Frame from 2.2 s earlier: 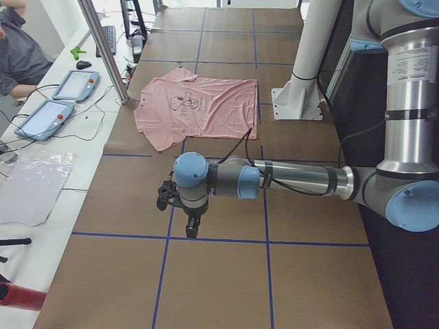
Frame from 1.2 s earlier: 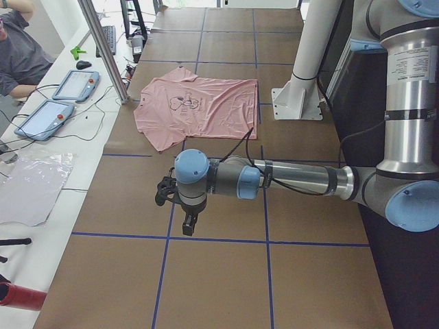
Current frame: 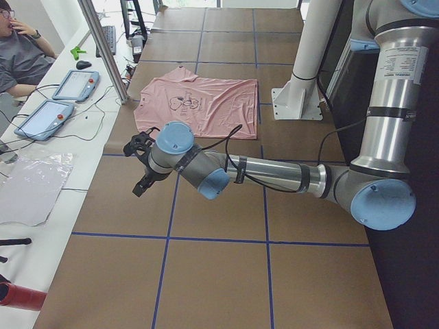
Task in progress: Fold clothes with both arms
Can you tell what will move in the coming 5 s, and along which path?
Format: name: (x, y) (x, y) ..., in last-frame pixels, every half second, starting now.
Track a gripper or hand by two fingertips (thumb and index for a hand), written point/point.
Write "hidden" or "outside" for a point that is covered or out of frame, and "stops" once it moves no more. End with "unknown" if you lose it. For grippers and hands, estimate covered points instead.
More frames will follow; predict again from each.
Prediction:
hand with wristwatch: (14, 28)/(10, 21) (14, 28)/(11, 22) (14, 28)/(11, 22) (17, 27)/(12, 21) (20, 25)/(14, 19) (22, 24)/(15, 18) (18, 28)/(13, 23) (14, 31)/(10, 27) (14, 31)/(10, 27) (14, 32)/(9, 27) (25, 31)/(24, 27)
robot's left gripper: (140, 192)/(158, 174) (138, 184)/(154, 165) (138, 171)/(154, 154) (146, 172)/(162, 156) stops
robot's right gripper: (204, 1)/outside (195, 7)/(194, 2) (184, 27)/(184, 22) (179, 48)/(181, 42) (178, 60)/(180, 55) (179, 67)/(180, 62) (180, 69)/(181, 65) (181, 70)/(182, 66) (180, 69)/(181, 67) (177, 69)/(177, 69) (174, 76)/(174, 76)

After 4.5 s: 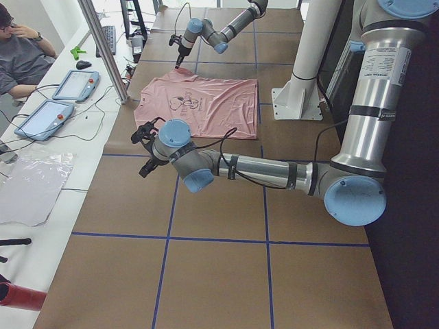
hand with wristwatch: (14, 32)/(9, 27) (25, 31)/(24, 27) (36, 30)/(38, 27) (31, 31)/(32, 26) (23, 32)/(20, 26) (15, 32)/(10, 25) (15, 32)/(10, 26) (15, 32)/(10, 26) (15, 32)/(11, 27) (19, 32)/(15, 28) (25, 35)/(21, 32)
robot's left gripper: (146, 172)/(162, 157) (146, 173)/(162, 157) (146, 173)/(162, 157) (147, 173)/(163, 157) (154, 165)/(165, 149) (160, 153)/(165, 141) (158, 153)/(161, 144) (157, 154)/(159, 147) (159, 153)/(161, 148) (161, 151)/(162, 150) (162, 144)/(162, 144)
robot's right gripper: (177, 69)/(177, 69) (174, 76)/(174, 76) (175, 81)/(176, 80) (173, 82)/(177, 75) (174, 63)/(175, 56) (183, 36)/(181, 31) (186, 30)/(184, 25) stops

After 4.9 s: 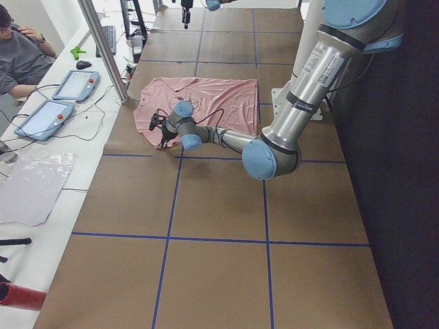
hand with wristwatch: (23, 32)/(19, 28) (36, 48)/(34, 49) (47, 62)/(49, 67) stops
robot's left gripper: (162, 146)/(162, 146) (164, 130)/(164, 130) (168, 118)/(168, 118) (166, 119)/(166, 114) (176, 114)/(180, 103) (202, 109)/(206, 96) (228, 116)/(230, 102) (247, 130)/(247, 122) (250, 138)/(249, 132) (251, 140)/(251, 134) (253, 139)/(253, 134)
robot's right gripper: (186, 30)/(184, 24) (186, 30)/(184, 24) (186, 30)/(184, 24) (186, 30)/(184, 24) (189, 31)/(187, 26) (212, 43)/(212, 39) (238, 59)/(239, 54) (247, 65)/(247, 61) stops

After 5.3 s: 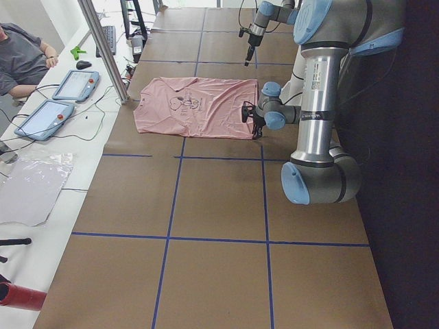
pink printed T-shirt: (197, 108) (197, 108) (197, 108) (197, 108) (197, 108) (197, 108) (197, 108) (202, 104) (209, 99) (213, 100) (215, 103)
robot's left gripper: (254, 139)/(254, 134) (255, 138)/(254, 136) (254, 137)/(254, 136) (254, 135)/(254, 134) (254, 132)/(254, 132) (254, 132)/(254, 132) (255, 132)/(254, 132) (255, 130)/(255, 130) (265, 104)/(265, 104) (270, 73)/(270, 72) (251, 83)/(251, 83)
robot's right gripper: (246, 66)/(247, 61) (246, 66)/(247, 61) (249, 69)/(250, 65) (253, 77)/(254, 74) (256, 81)/(256, 77) (256, 82)/(257, 79) (256, 82)/(257, 81) (255, 81)/(255, 81) (259, 56)/(259, 56) (266, 31)/(266, 31) (252, 40)/(252, 40)

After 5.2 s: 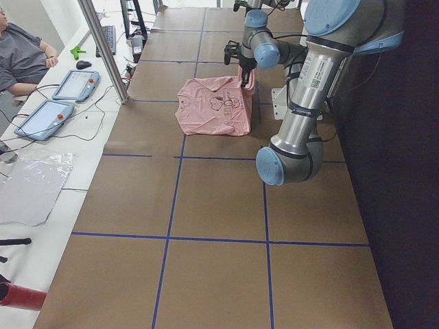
pink printed T-shirt: (216, 104) (212, 105) (208, 106) (206, 106) stops
robot's left gripper: (235, 89)/(235, 89) (201, 103)/(201, 103) (180, 121)/(181, 121) (176, 130)/(177, 129) (175, 133)/(179, 123) (188, 131)/(192, 118) (216, 131)/(219, 117) (229, 135)/(230, 124) (230, 136)/(231, 126) (231, 132)/(231, 131) (229, 132)/(229, 132)
robot's right gripper: (239, 45)/(239, 45) (207, 51)/(207, 51) (189, 68)/(189, 68) (185, 72)/(185, 72) (184, 75)/(187, 70) (187, 74)/(189, 65) (191, 71)/(193, 63) stops

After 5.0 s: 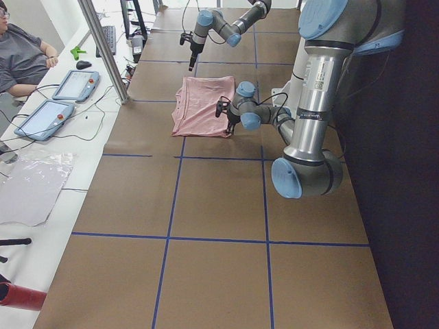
pink printed T-shirt: (204, 107) (194, 111) (186, 115) (181, 118) (178, 119) (178, 119) (178, 119) (178, 119) (179, 119) (186, 116) (193, 113)
robot's left gripper: (228, 133)/(228, 132) (192, 137)/(192, 137) (152, 142)/(152, 142) (139, 145)/(143, 140) (131, 149)/(141, 138) stops
robot's right gripper: (191, 71)/(193, 63) (191, 71)/(193, 64) (191, 72)/(193, 64) (191, 72)/(193, 64) (188, 83)/(191, 77) (188, 96)/(191, 91) (189, 99)/(191, 94) (189, 98)/(190, 94) (189, 97)/(190, 93) (190, 96)/(190, 95) (192, 93)/(192, 93)

